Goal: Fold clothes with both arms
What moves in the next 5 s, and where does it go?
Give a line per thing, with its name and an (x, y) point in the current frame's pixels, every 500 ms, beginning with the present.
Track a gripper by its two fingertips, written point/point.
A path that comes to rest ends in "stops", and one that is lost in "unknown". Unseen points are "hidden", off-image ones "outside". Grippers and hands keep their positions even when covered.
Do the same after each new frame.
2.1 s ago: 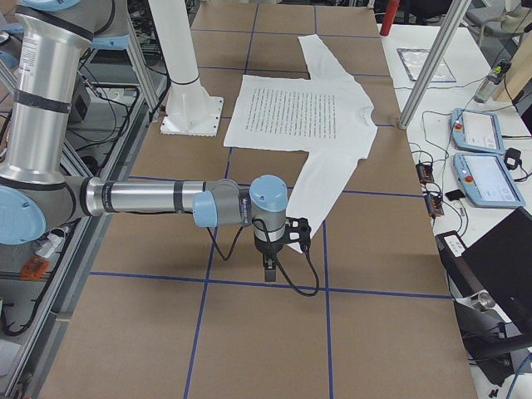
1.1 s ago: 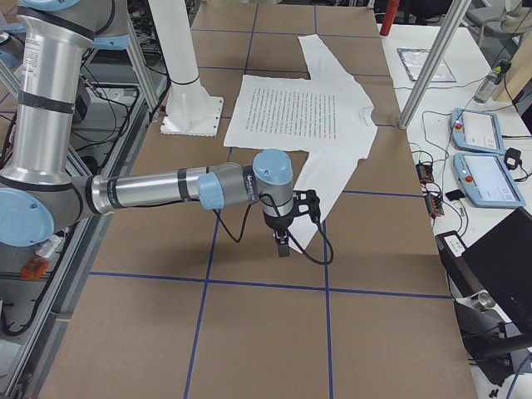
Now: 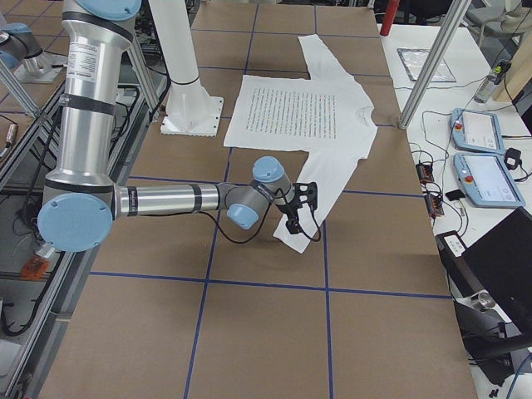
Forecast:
white long-sleeve printed shirt: (310, 126) (310, 126) (310, 126) (310, 126) (310, 124) (310, 123) (309, 119) (308, 114) stops
robot's right gripper: (300, 209)/(299, 231) (289, 214)/(287, 235) (285, 221)/(282, 241) (284, 224)/(280, 241) (284, 230)/(283, 233) (298, 201)/(298, 201) (328, 140)/(328, 140) (324, 85)/(324, 85) (322, 60)/(322, 60) (306, 64)/(306, 64) (297, 62)/(298, 73)

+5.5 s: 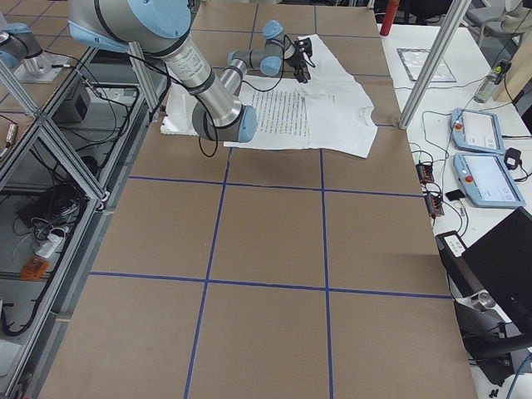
robot's left gripper: outside outside (316, 9)/(312, 16) (309, 27)/(306, 32) (305, 32)/(303, 38) (303, 36)/(301, 41) (302, 38)/(300, 43) (301, 39)/(299, 43) (301, 41)/(301, 41) (313, 41)/(313, 41) (334, 47)/(334, 47)
robot's right gripper: (305, 68)/(306, 83) (326, 87)/(326, 102) (331, 125)/(335, 143) (321, 147)/(326, 166) stops

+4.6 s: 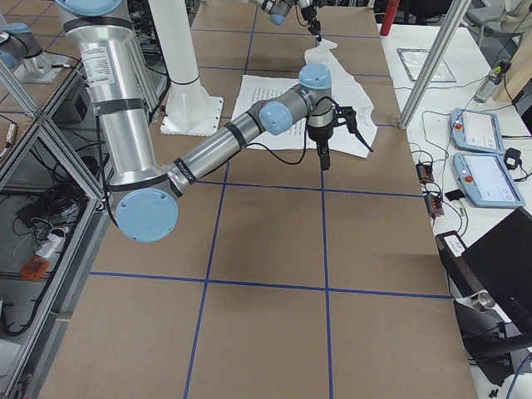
robot's left gripper: (319, 42)/(319, 42) (339, 50)/(339, 50) (341, 70)/(341, 70) (324, 93)/(324, 93) (308, 108)/(308, 108) (304, 109)/(300, 110) (318, 77)/(311, 83) (335, 39)/(325, 46) (338, 28)/(327, 36) stops
robot's right gripper: (321, 149)/(325, 169) (321, 149)/(325, 169) (321, 149)/(325, 169) (321, 149)/(325, 169) (321, 149)/(325, 169) (323, 140)/(327, 160) (320, 120)/(323, 137) (322, 115)/(322, 128) (320, 110)/(319, 120) (316, 110)/(313, 119) (318, 113)/(316, 122)

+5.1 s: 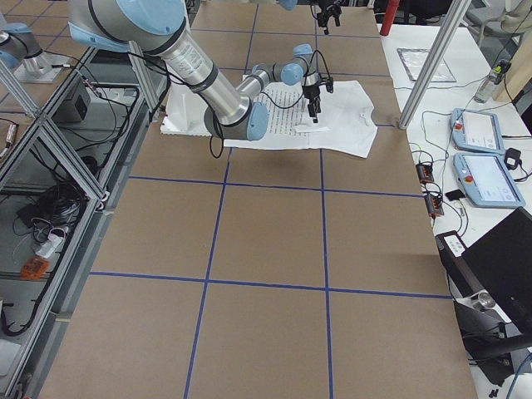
robot's right gripper: (319, 113)/(316, 123) (317, 116)/(314, 125) (315, 120)/(312, 128) (313, 123)/(311, 130) (311, 139)/(312, 144) (319, 134)/(320, 140) (318, 105)/(316, 114) (315, 109)/(314, 116) (314, 116)/(313, 121) stops

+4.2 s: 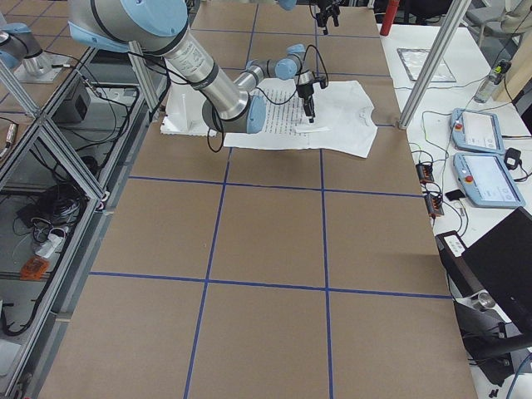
robot's left gripper: (336, 28)/(326, 36) (336, 28)/(326, 36) (336, 28)/(326, 36) (336, 29)/(326, 36) (335, 29)/(325, 37) (335, 29)/(325, 37) (318, 37)/(309, 43) (286, 51)/(281, 57) (264, 64)/(261, 71) (253, 72)/(251, 79) (252, 74)/(250, 80)
robot's right gripper: (313, 118)/(312, 123) (313, 119)/(312, 123) (314, 119)/(313, 119) (311, 130)/(311, 130) (313, 139)/(313, 139) (315, 131)/(315, 136) (290, 120)/(289, 133) (264, 125)/(262, 140) (252, 127)/(249, 142) stops

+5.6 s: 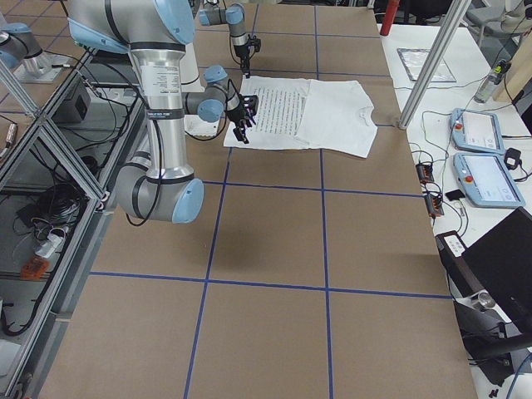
white long-sleeve printed shirt: (303, 116) (303, 116) (303, 116) (303, 116) (303, 116) (303, 116) (303, 116) (303, 116) (302, 115) (296, 112) (281, 108)
robot's left gripper: (249, 77)/(249, 79) (248, 76)/(247, 79) (247, 77)/(246, 80) (246, 78)/(246, 79) (246, 79)/(246, 79) (246, 79)/(246, 79) (246, 79)/(246, 79) (246, 78)/(246, 78) (245, 77)/(245, 77) (237, 63)/(237, 63) (228, 37)/(228, 37)
robot's right gripper: (250, 128)/(248, 143) (250, 128)/(247, 143) (250, 128)/(247, 143) (250, 128)/(247, 143) (241, 131)/(236, 145) (230, 137)/(224, 149) (229, 139)/(224, 148) (229, 141)/(225, 147) (230, 142)/(230, 142) (228, 127)/(228, 127) (217, 111)/(217, 111)

